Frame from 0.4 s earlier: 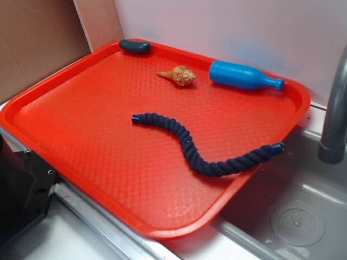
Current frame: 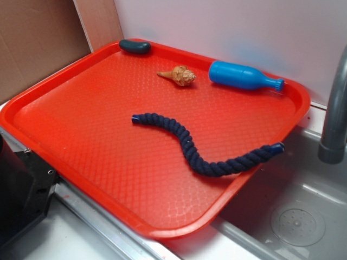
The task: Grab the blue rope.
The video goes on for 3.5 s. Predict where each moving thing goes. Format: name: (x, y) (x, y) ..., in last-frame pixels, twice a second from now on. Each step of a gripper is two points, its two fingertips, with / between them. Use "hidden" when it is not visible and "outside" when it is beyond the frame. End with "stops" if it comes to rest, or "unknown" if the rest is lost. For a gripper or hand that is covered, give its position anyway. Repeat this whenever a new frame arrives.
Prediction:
dark blue rope: (200, 155) (200, 155) (200, 155) (200, 155) (200, 155) (200, 155) (200, 154) (186, 125)
robot's right gripper: outside outside (99, 13)/(95, 35) (161, 64)/(142, 87) (177, 107)/(151, 130) (177, 121)/(154, 147) (173, 126)/(162, 141) (149, 90)/(146, 102)

